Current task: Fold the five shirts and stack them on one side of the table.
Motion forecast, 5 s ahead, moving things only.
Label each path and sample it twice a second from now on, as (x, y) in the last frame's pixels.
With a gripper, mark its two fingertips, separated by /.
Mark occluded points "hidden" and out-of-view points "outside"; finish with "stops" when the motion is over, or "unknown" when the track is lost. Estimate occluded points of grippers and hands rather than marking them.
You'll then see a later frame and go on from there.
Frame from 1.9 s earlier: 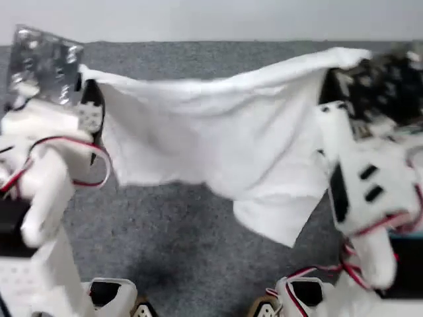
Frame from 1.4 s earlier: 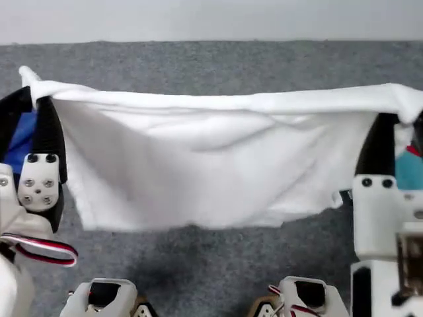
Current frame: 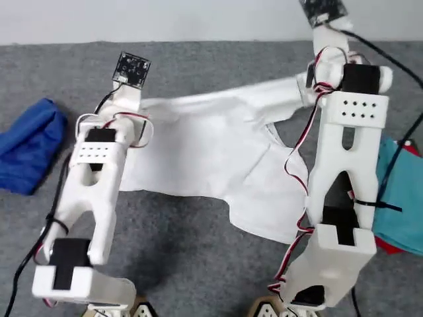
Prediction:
white printed T-shirt: (223, 158) (222, 170) (223, 169) (223, 169) (223, 169) (224, 170) (228, 176) (228, 178) stops
left gripper: (130, 124)/(135, 125) (114, 153)/(129, 157) (139, 168)/(149, 174) (139, 168)/(149, 174) (139, 168)/(149, 174) (139, 168)/(149, 174) (139, 168)/(149, 174) (140, 174)/(150, 181) (140, 177)/(150, 183) (139, 183)/(148, 188) (138, 184)/(146, 190)
right gripper: (307, 93)/(313, 92) (311, 139)/(326, 135) (268, 186)/(280, 182) (258, 190)/(269, 185) (252, 191)/(261, 187) (256, 188)/(262, 186) (266, 190)/(272, 188) (255, 188)/(261, 185) (261, 190)/(266, 187) (280, 201)/(285, 198) (283, 207)/(288, 203)

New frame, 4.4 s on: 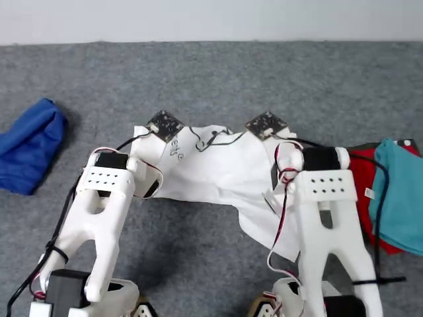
left gripper: (139, 182)/(148, 188) (138, 184)/(146, 189) (133, 185)/(141, 190) (126, 187)/(132, 190) (126, 183)/(130, 184) (124, 168)/(128, 169) (131, 167)/(135, 168) (137, 167)/(142, 168) stops
right gripper: (280, 200)/(285, 197) (282, 205)/(288, 202) (286, 217)/(292, 214) (293, 230)/(298, 227) (298, 212)/(303, 209) (301, 175)/(306, 173) (295, 163)/(301, 161) (289, 151)/(295, 149) (298, 148)/(307, 147) (275, 139)/(284, 138) (280, 141)/(285, 140)

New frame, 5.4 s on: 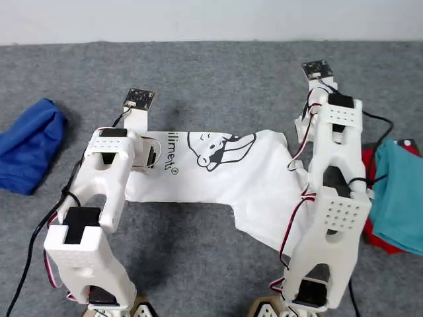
left gripper: (138, 167)/(143, 168) (138, 167)/(143, 168) (138, 167)/(143, 168) (138, 167)/(143, 168) (138, 167)/(143, 167) (136, 163)/(141, 163) (138, 155)/(143, 156) (141, 154)/(145, 155) (133, 148)/(139, 149) (119, 139)/(128, 140) (119, 143)/(129, 145)
right gripper: (304, 139)/(311, 139) (290, 138)/(300, 138) (272, 137)/(279, 136) (282, 136)/(288, 135) (300, 138)/(308, 138) (297, 149)/(309, 149) (293, 174)/(304, 173) (301, 191)/(310, 190) (305, 208)/(311, 204) (300, 232)/(303, 222) (302, 252)/(303, 239)

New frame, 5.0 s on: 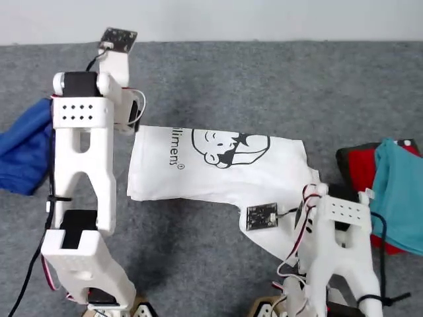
white printed T-shirt: (235, 180) (235, 180) (235, 179) (230, 173) (225, 169) (221, 166) stops
left gripper: (119, 143)/(129, 145) (106, 153)/(117, 154) (103, 155)/(115, 155) (103, 155)/(115, 155) (104, 157)/(117, 158) (108, 162)/(121, 164) (120, 167)/(136, 170) (123, 176)/(141, 178) (126, 175)/(143, 176) stops
right gripper: (302, 252)/(303, 239) (298, 255)/(299, 248) (301, 241)/(302, 235) (296, 213)/(299, 208) (295, 190)/(299, 187) (302, 178)/(306, 176) (306, 173)/(315, 170) (310, 167)/(322, 165) (296, 172)/(307, 169) (276, 175)/(287, 171) (256, 177)/(266, 173)

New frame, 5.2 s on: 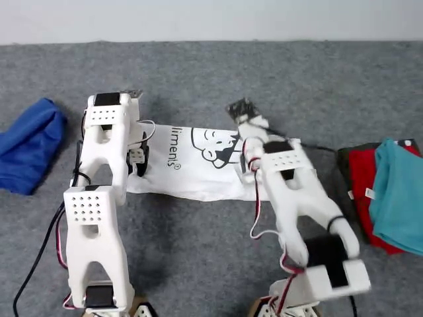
white printed T-shirt: (223, 165) (223, 165) (232, 165) (252, 165) (268, 164) (270, 163) (273, 164) (271, 166) stops
left gripper: (129, 174)/(140, 176) (132, 173)/(140, 174) (160, 168)/(165, 169) (220, 158)/(225, 160) (266, 160)/(270, 163) (288, 166)/(291, 170) (295, 169)/(301, 176) (283, 160)/(296, 174) (238, 139)/(252, 146) (221, 151)/(232, 156) (221, 151)/(232, 156)
right gripper: (248, 178)/(258, 174) (286, 176)/(297, 173) (313, 174)/(324, 172) (326, 174)/(337, 173) (342, 176)/(353, 177) (347, 177)/(358, 178) (362, 179)/(373, 181) (361, 179)/(372, 181) (343, 174)/(354, 176) (271, 157)/(283, 155) (292, 172)/(301, 171)

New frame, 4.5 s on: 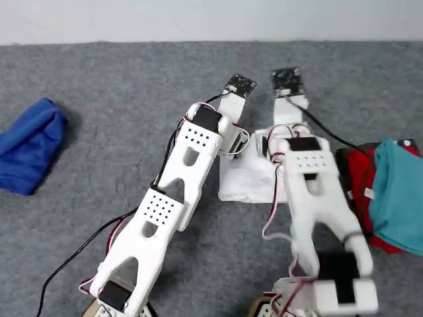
white printed T-shirt: (270, 168) (270, 168) (272, 171) (273, 172) (271, 171) (269, 170) (263, 173) (277, 159) (287, 173) (295, 176) (286, 177)
left gripper: (221, 151)/(232, 156) (221, 151)/(232, 156) (222, 144)/(233, 149) (223, 137)/(234, 141) (225, 132)/(236, 136) (227, 127)/(238, 131) (227, 127)/(238, 131) (227, 127)/(238, 131) (240, 133)/(251, 139) (244, 136)/(255, 142) (245, 136)/(256, 142)
right gripper: (271, 157)/(283, 155) (292, 172)/(301, 171) (310, 181)/(318, 180) (316, 182)/(324, 181) (305, 173)/(312, 172) (293, 164)/(299, 164) (286, 165)/(291, 165) (288, 143)/(293, 142) (315, 169)/(320, 170) (320, 174)/(326, 176) (305, 172)/(312, 173)

